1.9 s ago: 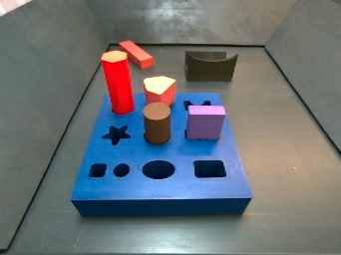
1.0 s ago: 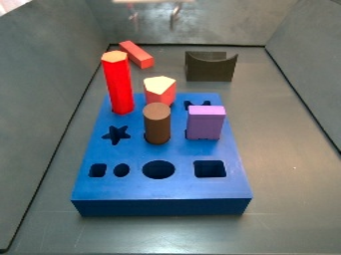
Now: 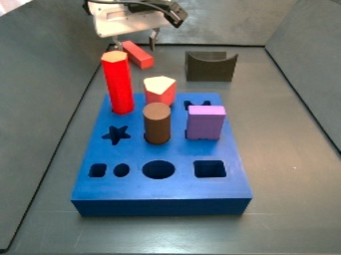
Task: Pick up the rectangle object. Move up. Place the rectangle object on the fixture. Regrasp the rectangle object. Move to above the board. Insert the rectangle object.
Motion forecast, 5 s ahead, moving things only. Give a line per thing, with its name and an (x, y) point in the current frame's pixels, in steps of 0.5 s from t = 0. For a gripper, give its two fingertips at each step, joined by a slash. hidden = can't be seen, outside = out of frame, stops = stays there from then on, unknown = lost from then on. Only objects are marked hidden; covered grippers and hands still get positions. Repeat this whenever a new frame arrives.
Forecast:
red rectangular block: (136, 54) (136, 54) (136, 54) (133, 56) (132, 56) (131, 54) (131, 50) (129, 38) (129, 29) (127, 15) (133, 11)
gripper: (151, 51)/(125, 57) (151, 57)/(126, 64) (150, 59)/(125, 66) (147, 61)/(123, 68) (141, 63)/(129, 66) (141, 63)/(129, 66) (141, 56)/(129, 59) (140, 45)/(128, 48) (141, 34)/(128, 37) (139, 21)/(126, 23) (137, 3)/(123, 5)

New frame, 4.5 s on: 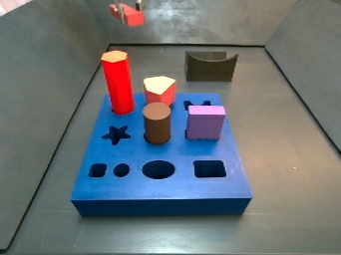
red rectangular block: (127, 15) (133, 11) (140, 7) (148, 4) (162, 6) (175, 5) (186, 6) (197, 12) (205, 18) (213, 23) (211, 42)
gripper: (139, 21)/(126, 23) (137, 3)/(123, 5) (145, 4)/(130, 6) (159, 9)/(143, 10) (171, 11)/(155, 12) (185, 11)/(168, 12) (197, 10)/(180, 11) (210, 10)/(192, 11) (221, 10)/(203, 9) (226, 21)/(208, 20) (223, 47)/(207, 46)

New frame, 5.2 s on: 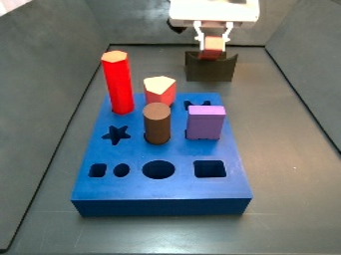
gripper: (222, 53)/(206, 53) (235, 42)/(199, 41) (242, 10)/(202, 10) outside outside outside outside outside outside outside (239, 13)/(202, 11)

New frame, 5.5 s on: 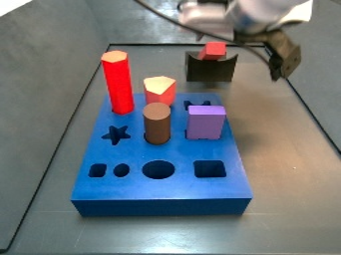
red rectangular block: (212, 53) (215, 49) (225, 26) (235, 0) (226, 0) (194, 0) (171, 1) (166, 3) (158, 7) (157, 12) (173, 17)
gripper: (235, 38)/(200, 39) (223, 53)/(208, 53) (240, 19)/(225, 18) outside outside outside outside outside outside outside outside

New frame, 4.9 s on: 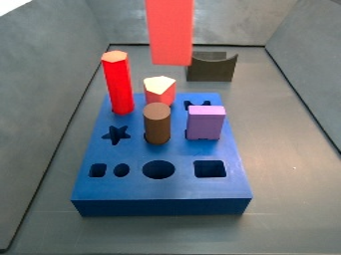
red rectangular block: (170, 16) (185, 19) (207, 23) (225, 28) (210, 40) (200, 51) (188, 77) (184, 105) (199, 108) (220, 111) (224, 112)
gripper: outside outside outside outside outside outside (213, 49)/(168, 50) (204, 90)/(166, 89) (221, 91)/(182, 90) (250, 93)/(211, 93) (243, 96)/(206, 95)

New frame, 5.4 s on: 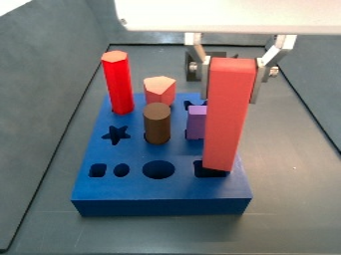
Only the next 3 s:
red rectangular block: (226, 113) (216, 114) (210, 116) (204, 119) (197, 130) (192, 151) (190, 161)
blue board with shaped holes: (161, 153) (159, 153) (154, 153) (151, 154) (145, 158) (143, 159) (142, 160)
red hexagonal peg: (118, 83) (117, 82) (114, 82) (113, 81) (111, 81) stops
short pink pentagonal peg: (160, 92) (159, 92) (157, 92) (155, 92) (153, 94) stops
brown cylinder: (157, 123) (155, 123) (151, 123) (148, 123) (143, 125) stops
purple block: (205, 122) (204, 123) (199, 124) (196, 124) hidden (191, 129) (191, 130)
gripper: (246, 99)/(211, 96) (236, 102)/(201, 99) (228, 104)/(193, 100) (223, 109)/(187, 107) (215, 123)/(177, 120) (211, 139)/(176, 137) (208, 155)/(176, 152)

